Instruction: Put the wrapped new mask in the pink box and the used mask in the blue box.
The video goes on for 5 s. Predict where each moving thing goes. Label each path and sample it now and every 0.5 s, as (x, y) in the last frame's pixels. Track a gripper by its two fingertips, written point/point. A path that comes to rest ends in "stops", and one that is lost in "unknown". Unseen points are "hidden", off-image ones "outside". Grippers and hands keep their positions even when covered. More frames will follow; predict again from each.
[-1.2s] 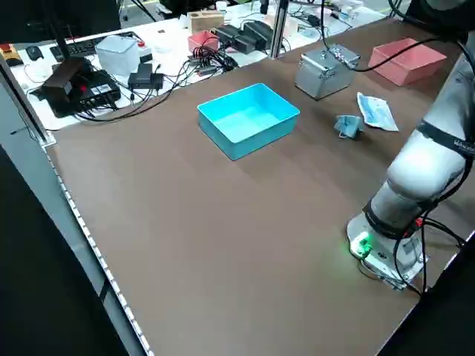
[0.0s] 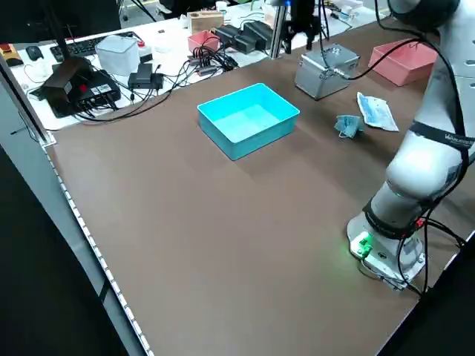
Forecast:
crumpled blue used mask: (349, 126) (349, 126) (349, 126) (349, 127) (349, 128) (331, 100) (311, 77) (279, 85) (255, 97) (251, 118) (250, 125)
wrapped new mask: (377, 113) (377, 113) (377, 113) (377, 113) (377, 113) (377, 113) (377, 112) (377, 110) (380, 104) (388, 88) (397, 73)
left gripper: (288, 53)/(309, 50) (317, 86)/(334, 81) (345, 119)/(358, 112) (349, 124)/(357, 119) (353, 129)/(356, 126) (335, 99)/(338, 97) (314, 74)/(318, 74) (281, 83)/(286, 83) (256, 92)/(262, 93) (248, 105)/(260, 106) (247, 87)/(263, 86)

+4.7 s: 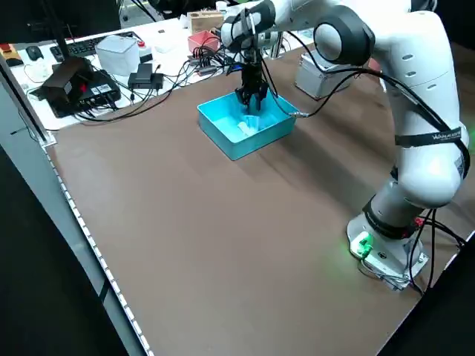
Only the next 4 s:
wrapped new mask: (391, 83) (400, 67) (408, 52) (411, 49) (408, 55) (406, 62) stops
left gripper: (246, 110)/(259, 110) (247, 75)/(265, 75) (249, 41)/(271, 39) (252, 25)/(276, 23) (256, 22)/(280, 19) (260, 19)/(284, 15) stops

